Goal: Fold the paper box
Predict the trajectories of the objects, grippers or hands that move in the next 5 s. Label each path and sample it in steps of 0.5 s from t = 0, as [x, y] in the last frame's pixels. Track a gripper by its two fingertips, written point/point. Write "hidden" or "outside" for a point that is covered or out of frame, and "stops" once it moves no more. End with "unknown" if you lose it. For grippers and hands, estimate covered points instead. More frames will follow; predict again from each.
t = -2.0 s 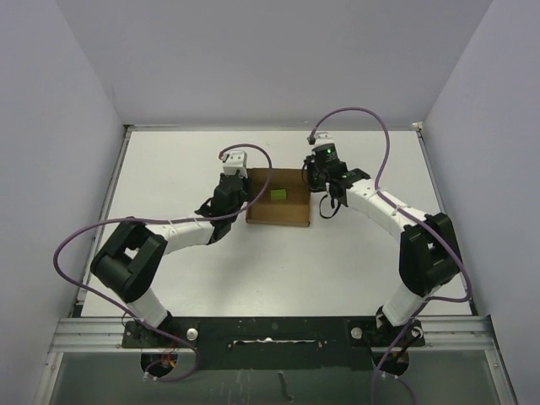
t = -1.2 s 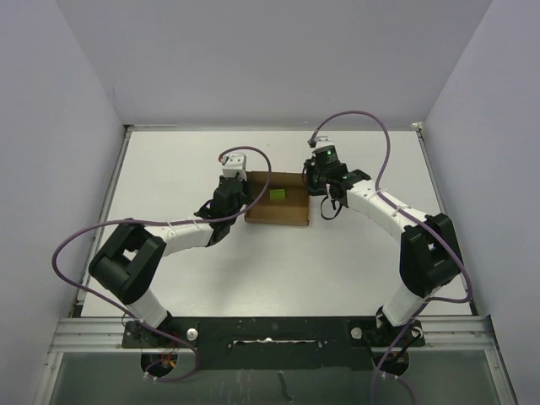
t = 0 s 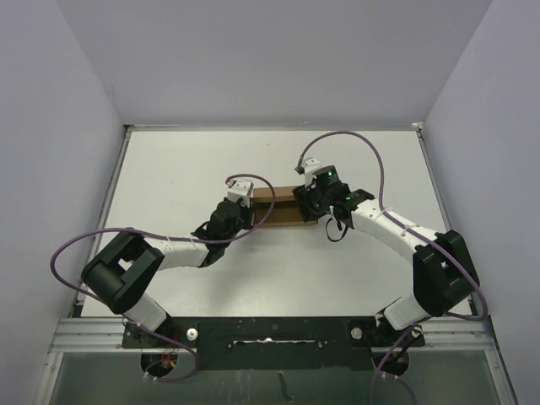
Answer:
brown cardboard box: [283, 207] [288, 216] stops
robot's left gripper: [253, 207]/[254, 207] [256, 209]/[258, 209] [257, 209]/[258, 209] [251, 209]/[263, 214] [240, 212]/[257, 220] [255, 200]/[262, 201] [266, 216]/[270, 216] [264, 222]/[269, 222] [242, 211]/[261, 214] [232, 214]/[251, 213] [229, 215]/[248, 213]
robot's right gripper: [301, 211]/[315, 204] [302, 221]/[322, 208] [310, 233]/[326, 214] [310, 221]/[316, 198] [298, 201]/[300, 198] [295, 213]/[297, 211] [295, 223]/[297, 220] [295, 226]/[298, 222] [325, 204]/[334, 197] [321, 212]/[332, 213] [315, 218]/[324, 220]

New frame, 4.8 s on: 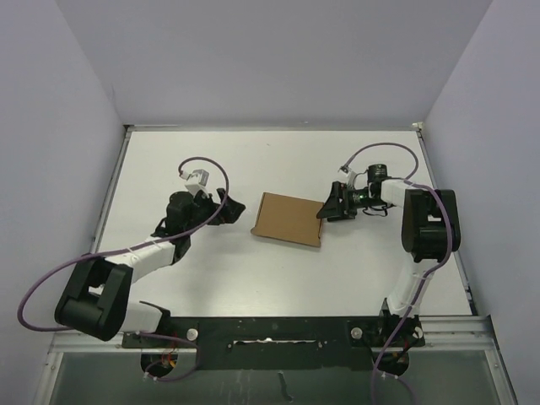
brown cardboard box: [289, 219] [289, 219] [294, 229] [296, 226] [296, 225] [296, 223] [292, 220] [281, 216] [276, 213] [272, 210] [268, 207]
robot's left gripper: [223, 206]/[245, 206] [239, 222]/[257, 219] [245, 221]/[263, 214] [253, 228]/[269, 218] [263, 231]/[276, 222] [270, 228]/[275, 224] [267, 220]/[271, 216] [257, 215]/[261, 209] [250, 215]/[254, 208] [248, 212]/[252, 205] [246, 212]/[248, 204]
robot's right gripper: [317, 217]/[327, 219] [315, 219]/[322, 221] [321, 218]/[323, 220] [325, 216]/[326, 218] [324, 217]/[325, 218] [324, 216]/[326, 220] [338, 194]/[339, 203] [331, 185]/[329, 190] [307, 218]/[299, 194] [301, 245]/[297, 212] [289, 238]/[289, 207]

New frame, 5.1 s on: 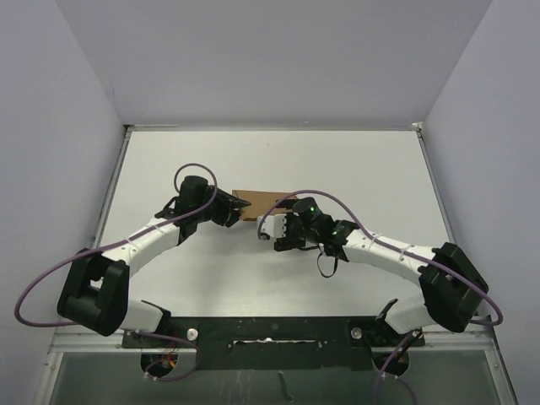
brown cardboard box: [267, 207] [267, 207] [284, 188] [289, 201] [290, 210] [289, 213] [289, 213] [280, 213] stops
robot's left gripper: [246, 212]/[249, 204] [246, 213]/[251, 198] [236, 204]/[245, 181] [230, 211]/[247, 203] [234, 224]/[253, 216] [238, 215]/[255, 211] [248, 216]/[264, 212] [252, 220]/[266, 218] [240, 208]/[254, 205] [237, 211]/[250, 208] [228, 215]/[246, 215]
robot's right gripper: [287, 231]/[288, 205] [287, 217]/[288, 207] [305, 203]/[309, 195] [304, 203]/[306, 205] [295, 213]/[305, 220] [325, 209]/[334, 208] [312, 224]/[312, 223] [295, 228]/[295, 227] [305, 208]/[306, 209] [304, 206]/[304, 208] [298, 235]/[301, 214]

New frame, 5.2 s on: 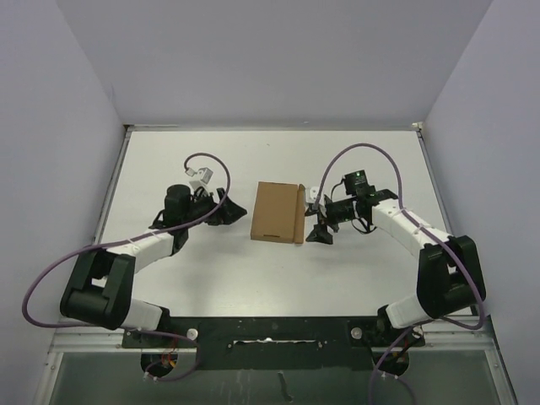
robot's left gripper: [231, 210]/[246, 211] [242, 213]/[258, 214] [245, 218]/[258, 219] [249, 220]/[260, 221] stops
robot's right gripper: [306, 239]/[305, 216] [306, 253]/[303, 239] [303, 247]/[302, 241] [302, 243]/[301, 241] [300, 241]/[300, 239] [298, 242]/[298, 240] [298, 243]/[297, 235] [302, 236]/[302, 225] [298, 250]/[297, 241] [297, 250]/[296, 246] [297, 247]/[296, 246]

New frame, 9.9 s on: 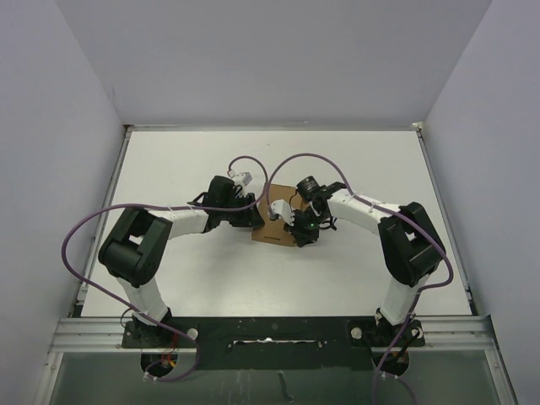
robot's left gripper: [255, 223]/[263, 223] [255, 223]/[263, 223] [255, 223]/[263, 223] [255, 223]/[263, 224] [256, 223]/[263, 224] [257, 224]/[264, 224] [257, 225]/[264, 225] [257, 225]/[264, 225] [253, 221]/[264, 222] [247, 202]/[268, 211] [255, 195]/[270, 200]
robot's right gripper: [299, 245]/[299, 244] [299, 246]/[299, 245] [299, 246]/[299, 245] [294, 245]/[294, 244] [294, 244]/[295, 243] [293, 239]/[293, 237] [316, 236]/[317, 236] [300, 246]/[301, 246] [305, 240]/[306, 240] [321, 198]/[328, 192] [306, 189]/[312, 185]

